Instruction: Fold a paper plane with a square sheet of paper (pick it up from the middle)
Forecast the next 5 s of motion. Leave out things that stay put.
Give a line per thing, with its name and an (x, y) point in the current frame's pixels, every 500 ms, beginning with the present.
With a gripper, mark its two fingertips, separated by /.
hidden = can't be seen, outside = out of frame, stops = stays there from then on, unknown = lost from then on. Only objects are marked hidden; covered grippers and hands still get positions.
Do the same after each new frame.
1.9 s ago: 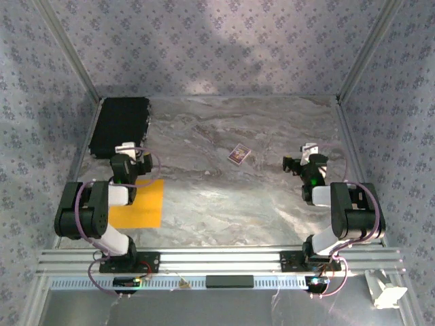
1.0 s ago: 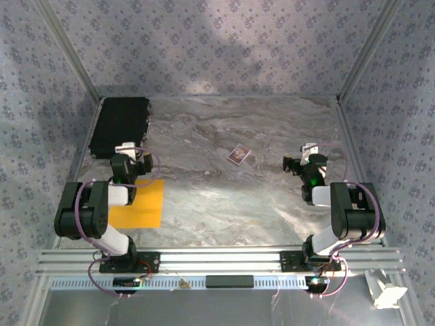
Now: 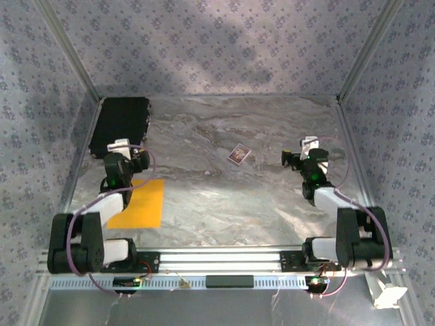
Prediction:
orange square paper sheet: (136, 203) (136, 203) (136, 203) (147, 201) (190, 190) (199, 192) (202, 193) (209, 199) (214, 204) stops
robot's left gripper: (117, 154)/(141, 150) (125, 179)/(141, 163) (134, 206)/(149, 187) (149, 205)/(167, 190) (190, 195)/(207, 183) (199, 191)/(221, 186) (193, 189)/(214, 188) (202, 198)/(223, 193) (202, 195)/(225, 190) (204, 199)/(226, 200) (202, 201)/(225, 203)
robot's right gripper: (288, 151)/(312, 150) (264, 152)/(284, 157) (252, 169)/(270, 175) (246, 176)/(262, 181) (253, 179)/(270, 187) (258, 181)/(274, 189) (255, 181)/(271, 187) (255, 181)/(272, 188) (255, 184)/(272, 191) (256, 189)/(274, 199) (257, 189)/(275, 200)

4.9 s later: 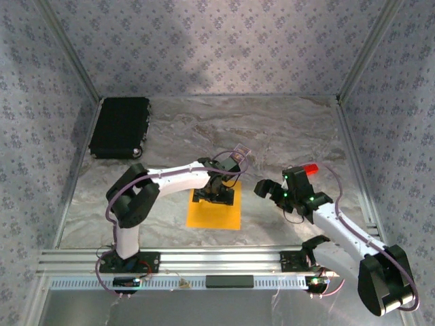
orange square paper sheet: (214, 204) (214, 204) (214, 204) (214, 204) (216, 203) (223, 197) (229, 190) (236, 187) (241, 195) (239, 197) (237, 198)
robot's left gripper: (202, 200)/(225, 203) (202, 202)/(225, 204) (203, 202)/(226, 205) (203, 203)/(226, 205) (204, 203)/(226, 205) (208, 203)/(222, 205) (218, 194)/(224, 194) (234, 184)/(239, 182) (236, 195)/(241, 192) (232, 198)/(237, 195) (227, 199)/(239, 195)
robot's right gripper: (257, 189)/(275, 200) (258, 189)/(275, 200) (258, 190)/(276, 200) (259, 191)/(277, 202) (259, 190)/(277, 201) (259, 188)/(277, 199) (271, 182)/(287, 198) (273, 177)/(290, 191) (267, 178)/(283, 191) (262, 181)/(278, 194) (261, 182)/(277, 194)

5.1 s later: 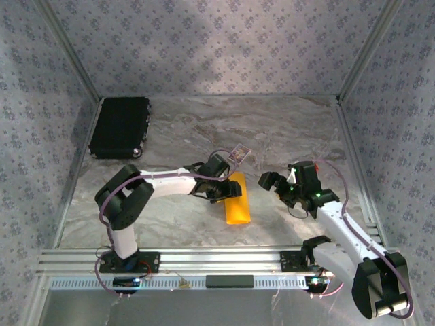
robot's left gripper: (225, 199)/(238, 195) (222, 199)/(235, 197) (222, 200)/(235, 197) (221, 200)/(236, 198) (221, 199)/(236, 197) (219, 196)/(231, 193) (222, 198)/(230, 196) stops
robot's right gripper: (260, 182)/(276, 194) (256, 186)/(267, 193) (249, 193)/(250, 194) (242, 197)/(242, 197) (242, 200)/(242, 200) (242, 200)/(242, 200) (243, 199)/(243, 199) (253, 188)/(254, 189) (266, 191)/(268, 192) stops

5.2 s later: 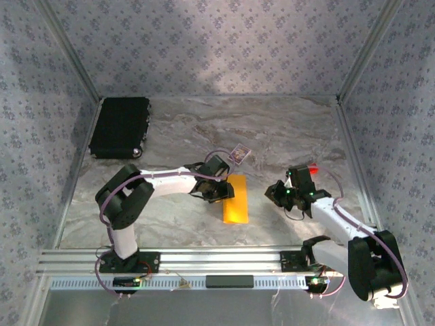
robot's right gripper: (266, 194)/(268, 195) (266, 194)/(267, 196) (265, 195)/(267, 196) (265, 195)/(267, 197) (265, 195)/(266, 197) (264, 196)/(266, 197) (263, 197)/(264, 198) (261, 196)/(262, 197) (259, 198)/(260, 199) (245, 194)/(245, 194) (240, 199)/(240, 199)

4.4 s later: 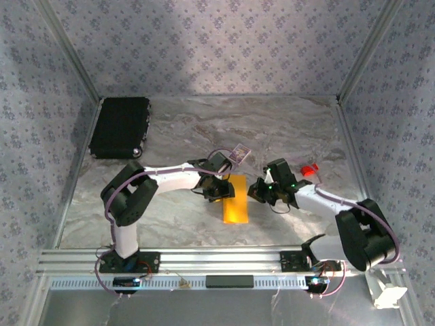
robot's left gripper: (222, 200)/(231, 198) (222, 200)/(231, 198) (222, 199)/(232, 197) (228, 184)/(231, 183) (232, 190)/(232, 190) (225, 196)/(225, 196) (227, 191)/(227, 191) (226, 190)/(226, 190) (225, 185)/(225, 185) stops
robot's right gripper: (248, 194)/(248, 194) (240, 196)/(240, 196) stops

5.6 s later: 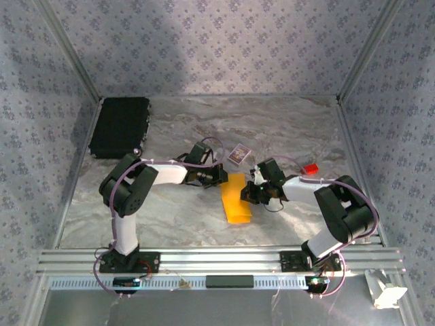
robot's left gripper: (228, 181)/(228, 181) (226, 180)/(226, 180) (220, 170)/(220, 170) (233, 186)/(233, 186) (231, 199)/(231, 199) (228, 204)/(228, 204) (234, 198)/(234, 198) (229, 213)/(229, 213) (227, 212)/(227, 212) (229, 218)/(229, 218) (226, 224)/(226, 224)

